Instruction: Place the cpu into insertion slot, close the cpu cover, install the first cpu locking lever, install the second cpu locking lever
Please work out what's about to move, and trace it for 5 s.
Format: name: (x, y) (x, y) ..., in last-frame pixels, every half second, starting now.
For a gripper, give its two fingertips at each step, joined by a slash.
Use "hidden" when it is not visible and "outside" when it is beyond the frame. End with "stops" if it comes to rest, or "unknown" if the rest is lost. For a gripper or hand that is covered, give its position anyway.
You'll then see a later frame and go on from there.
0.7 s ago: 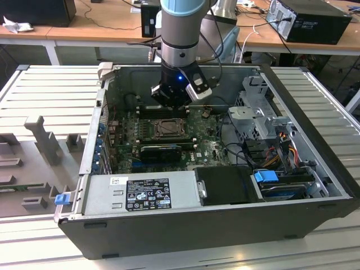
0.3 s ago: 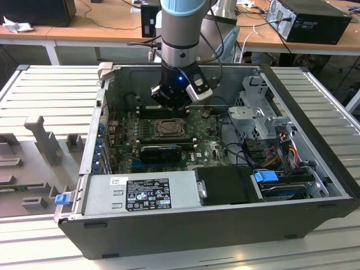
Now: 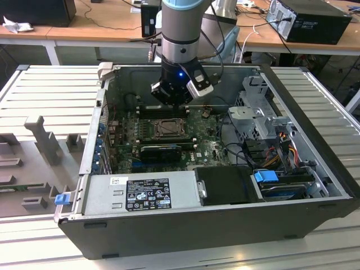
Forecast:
gripper: (175, 120)/(175, 120) (176, 121)/(175, 121) (176, 120)/(175, 120) (176, 119)/(176, 119) (177, 123)/(176, 123) (177, 127)/(177, 127) (177, 132)/(177, 132) (176, 134)/(176, 134) (176, 136)/(176, 136) (175, 138)/(175, 138) (171, 139)/(171, 139)

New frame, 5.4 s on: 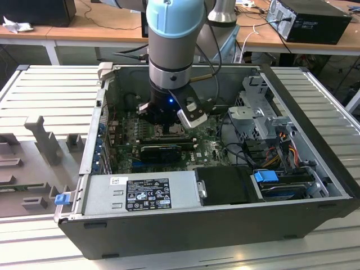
gripper: (166, 139)/(165, 139) (162, 140)/(162, 140) (161, 143)/(161, 143) (159, 145)/(158, 145) (157, 145)/(157, 145) (157, 146)/(156, 146) (155, 145)/(154, 145) (154, 143)/(153, 143) (153, 143)/(153, 143) (153, 144)/(153, 144) (153, 138)/(152, 138)

